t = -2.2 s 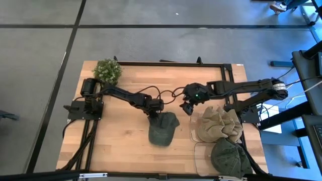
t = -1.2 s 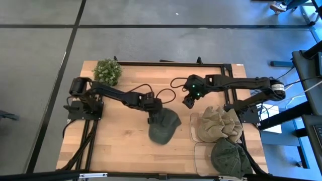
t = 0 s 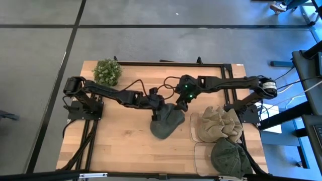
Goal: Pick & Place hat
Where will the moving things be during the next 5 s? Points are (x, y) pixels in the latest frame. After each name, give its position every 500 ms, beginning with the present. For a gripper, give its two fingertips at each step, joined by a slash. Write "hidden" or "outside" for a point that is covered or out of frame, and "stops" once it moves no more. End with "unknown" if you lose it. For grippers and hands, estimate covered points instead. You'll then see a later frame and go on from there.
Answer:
dark green baseball cap: (167, 121) (167, 121) (170, 119) (177, 113) (189, 100) (202, 122) (211, 151) (213, 157) (214, 157) (215, 156) (216, 156)
robot's left gripper: (165, 105)/(165, 105) (166, 105)/(166, 105) (166, 105)/(166, 105) (164, 98)/(165, 101) (155, 84)/(157, 88) (157, 85)/(158, 89) (160, 88)/(161, 92) stops
robot's right gripper: (174, 109)/(176, 103) (176, 111)/(177, 108) (177, 110)/(177, 109) (180, 105)/(180, 104) (189, 98)/(190, 98) (205, 118)/(206, 118) (214, 147)/(215, 147) (216, 157)/(217, 157) stops

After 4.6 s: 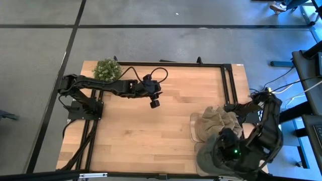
robot's left gripper: (161, 88)/(162, 92) (161, 88)/(162, 92) (161, 88)/(162, 92) (161, 88)/(162, 92) (161, 88)/(162, 92) (158, 84)/(160, 88) (151, 79)/(153, 83) (140, 86)/(141, 90) (134, 85)/(134, 88) (130, 85)/(130, 88) (129, 84)/(130, 87)
robot's right gripper: (216, 156)/(217, 155) (216, 156)/(217, 156) (207, 159)/(209, 159) (216, 163)/(217, 162) (227, 157)/(229, 156) (224, 159)/(233, 154) (207, 129)/(211, 119) (213, 110)/(212, 98) (212, 114)/(209, 103) (222, 105)/(218, 95) (218, 105)/(216, 95)

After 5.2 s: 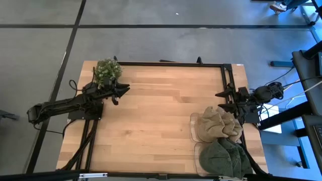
robot's right gripper: (218, 105)/(215, 96) (217, 104)/(215, 94) (212, 105)/(212, 96) (206, 107)/(206, 98) (203, 102)/(204, 94) stops

